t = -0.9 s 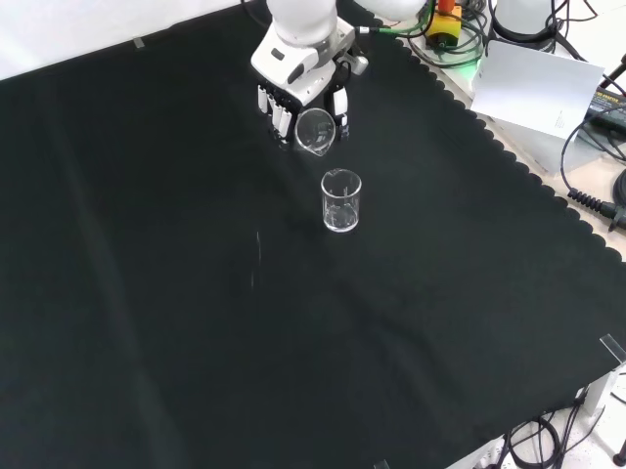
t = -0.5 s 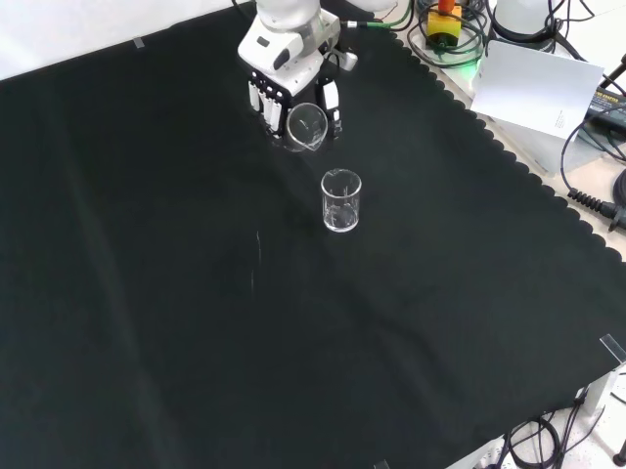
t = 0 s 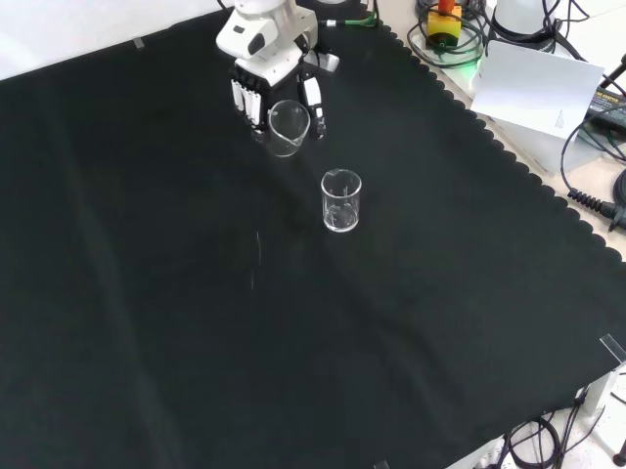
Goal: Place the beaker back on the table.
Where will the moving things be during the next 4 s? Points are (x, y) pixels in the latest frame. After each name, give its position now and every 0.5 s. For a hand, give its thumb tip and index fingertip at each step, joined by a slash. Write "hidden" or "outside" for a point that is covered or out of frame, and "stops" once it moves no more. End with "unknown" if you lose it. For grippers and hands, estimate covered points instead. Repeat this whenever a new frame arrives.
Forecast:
clear glass beaker: (287, 129) (267, 137) (257, 153) (251, 165) (249, 169) (249, 171) (245, 173) stops
five-fingered robot hand: (319, 135)/(260, 138) (298, 142)/(241, 145) (287, 156)/(232, 161) (280, 166)/(227, 172) (277, 170)/(225, 177) (277, 171)/(226, 179) (275, 173)/(220, 181) (279, 167)/(212, 176) (281, 154)/(205, 163)

